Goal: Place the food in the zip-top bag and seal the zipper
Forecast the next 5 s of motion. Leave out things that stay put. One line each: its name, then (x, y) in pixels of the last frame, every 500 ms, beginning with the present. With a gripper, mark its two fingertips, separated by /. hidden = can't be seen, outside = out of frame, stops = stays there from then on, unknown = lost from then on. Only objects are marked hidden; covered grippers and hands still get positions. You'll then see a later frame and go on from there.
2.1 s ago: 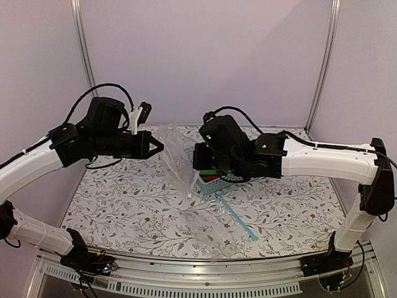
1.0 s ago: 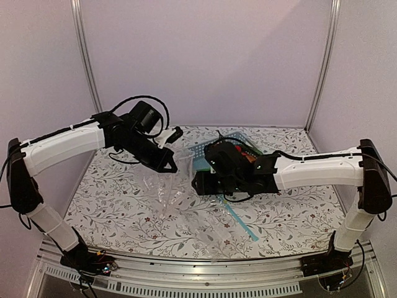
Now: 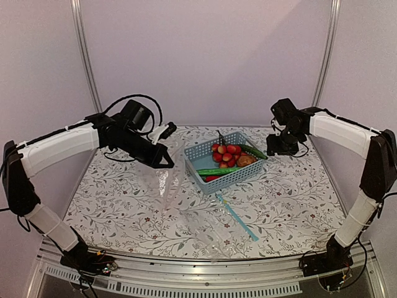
clear zip-top bag with pink zipper: (162, 174) (162, 173) (162, 173) (162, 173) (161, 173) (158, 170) (153, 167) stops
dark green cucumber: (252, 151) (252, 151) (251, 151) (251, 150) (252, 146) (251, 138) (235, 143) (204, 166) (194, 164) (185, 163) (175, 161)
robot's left gripper: (172, 165)/(172, 165) (172, 165)/(172, 165) (172, 165)/(172, 165) (172, 165)/(172, 165) (172, 165)/(172, 165) (168, 162)/(168, 162) (164, 159)/(164, 159) (164, 159)/(164, 159) (164, 158)/(164, 158) (165, 159)/(165, 159) (168, 159)/(168, 159)
robot's right gripper: (267, 154)/(280, 153) (263, 158)/(273, 158) (261, 158)/(267, 159) (261, 158)/(264, 159) (261, 157)/(263, 157) (270, 146)/(271, 146) (252, 162)/(253, 162) (230, 185)/(232, 185) (216, 189)/(217, 188) (205, 184)/(206, 183) (190, 179)/(192, 179)

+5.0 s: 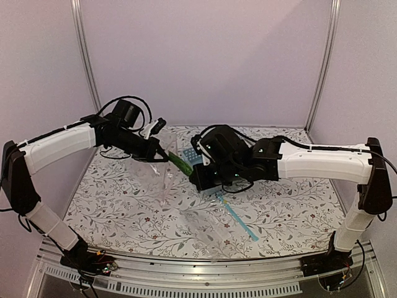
dark green cucumber: (176, 161) (170, 158) (166, 155) (164, 156) (160, 165) (154, 174) (148, 178) (143, 182) stops
robot's left gripper: (167, 159)/(167, 159) (170, 156)/(170, 156) (172, 157)/(172, 157) (172, 156)/(172, 156) (169, 151)/(169, 151) (170, 152)/(170, 152) (169, 153)/(169, 153) (166, 154)/(166, 154) stops
robot's right gripper: (191, 180)/(192, 179) (180, 169)/(182, 169) (176, 167)/(177, 167) (173, 169)/(175, 169) (173, 178)/(174, 177) (172, 187)/(176, 186) (170, 188)/(179, 185) (177, 183)/(191, 179) (209, 158)/(231, 153) (236, 147)/(257, 144) (220, 141)/(236, 138)

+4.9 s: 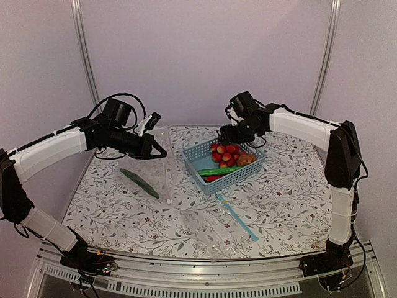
clear zip-top bag with pink zipper: (147, 168) (147, 168) (147, 168) (147, 168) (147, 167) (149, 167) (152, 166) (162, 169) (168, 170) (172, 166) (172, 161)
dark green cucumber: (140, 183) (140, 183) (140, 183) (140, 183) (141, 183) (143, 182) (147, 182) (157, 183) (163, 183) (167, 179) (165, 172)
bunch of red lychees: (225, 154) (225, 154) (224, 154) (224, 152) (224, 146) (227, 148) (229, 153) (220, 182) (200, 190) (188, 188) (190, 187)
robot's left gripper: (165, 154)/(165, 154) (165, 154)/(165, 154) (166, 154)/(166, 154) (166, 154)/(166, 154) (165, 153)/(165, 153) (165, 153)/(165, 153) (168, 153)/(168, 153) (175, 156)/(175, 156) (180, 162)/(180, 162) stops
robot's right gripper: (222, 140)/(238, 138) (218, 139)/(230, 137) (218, 141)/(227, 140) (221, 141)/(221, 141) (223, 135)/(224, 135) (231, 113)/(231, 113) (226, 118)/(226, 118) (215, 164)/(215, 163) (186, 173)/(187, 173) (180, 167)/(180, 167) (187, 167)/(187, 167)

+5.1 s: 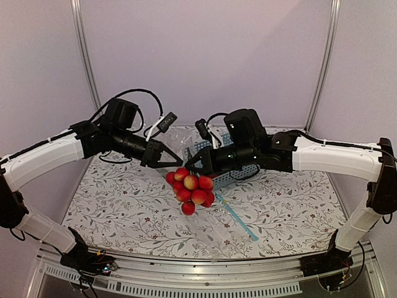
clear zip-top bag with pink zipper: (172, 160) (171, 144) (176, 147) (175, 154) (175, 165) (172, 168) (167, 167) (162, 165) (157, 174) (153, 181) (165, 178)
dark green cucumber: (164, 170) hidden (170, 156) (169, 165) (170, 178) (169, 185) (166, 188) (163, 192) (156, 206) (141, 210) (152, 204)
bunch of red lychees: (190, 187) (199, 175) (203, 163) (201, 155) (197, 146) (200, 144) (208, 146) (215, 148) (209, 155) (202, 170) (197, 171)
robot's left gripper: (182, 163)/(182, 163) (184, 169)/(184, 169) (184, 171)/(184, 171) (182, 168)/(182, 168) (183, 159)/(183, 159) (186, 150)/(186, 150) (183, 142)/(183, 142) (188, 148)/(188, 148) (194, 152)/(194, 152) (200, 145)/(200, 145) (201, 145)/(201, 145)
robot's right gripper: (187, 166)/(187, 166) (199, 154)/(200, 154) (201, 142)/(201, 142) (209, 127)/(209, 127) (201, 113)/(201, 113) (197, 125)/(198, 125) (211, 126)/(212, 127) (221, 125)/(221, 125) (209, 129)/(209, 129) (199, 148)/(199, 148) (200, 148)/(200, 148)

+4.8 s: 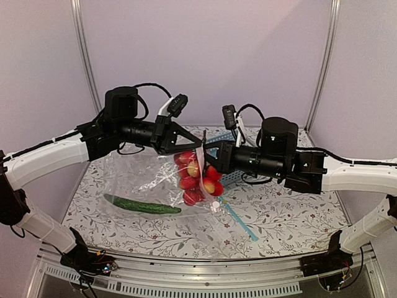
clear zip-top bag with pink zipper: (156, 181) (182, 171) (186, 176) (194, 179) (195, 185) (191, 185) (188, 185) (188, 183) (188, 181) (186, 180) (184, 180)
dark green cucumber: (142, 207) (172, 199) (176, 209) (190, 212) (192, 216) (187, 214) stops
bunch of red lychees: (197, 175) (196, 164) (195, 177) (189, 195) (188, 205) (187, 205) (186, 204) stops
clear zip-top bag with blue zipper: (218, 226) (218, 226) (218, 226) (226, 227) (248, 231) stops
robot's left gripper: (201, 144)/(201, 144) (202, 143)/(202, 143) (202, 145)/(202, 145) (201, 147)/(201, 147) (194, 147)/(194, 147) (189, 152)/(189, 152) (187, 154)/(187, 154) (176, 152)/(176, 152) (150, 153)/(158, 150) (161, 157)/(170, 150) (175, 160)/(180, 156)
robot's right gripper: (196, 151)/(196, 151) (199, 138)/(200, 138) (195, 153)/(195, 153) (191, 158)/(200, 157) (210, 145)/(222, 144) (217, 151)/(233, 149) (203, 161)/(217, 158) (202, 162)/(202, 162) (204, 154)/(204, 154) (196, 154)/(196, 154) (189, 155)/(189, 155)

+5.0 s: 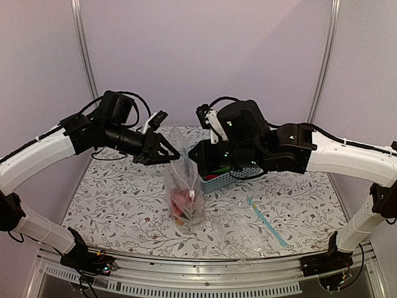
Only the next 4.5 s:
clear zip-top bag with pink zipper: (184, 180) (181, 178) (163, 165) (161, 165) stops
dark green cucumber: (185, 212) (185, 209) (168, 193) (162, 191) stops
bunch of red lychees: (184, 204) (182, 202) (162, 190) (159, 187) stops
long light green gourd: (218, 170) (218, 170) (218, 170) (218, 170) (218, 170) (220, 168) (222, 165) (223, 162) (225, 146) (224, 133)
robot's left gripper: (175, 160)/(179, 157) (168, 154)/(168, 154) (152, 137)/(152, 137) stops
robot's right gripper: (189, 155)/(189, 155) (195, 150)/(208, 147) (224, 140)/(246, 138) (217, 163)/(230, 154) (214, 174)/(224, 165) (217, 170)/(225, 164) (221, 167)/(228, 163) (222, 167)/(227, 164) (220, 143)/(225, 141) (220, 123)/(225, 122)

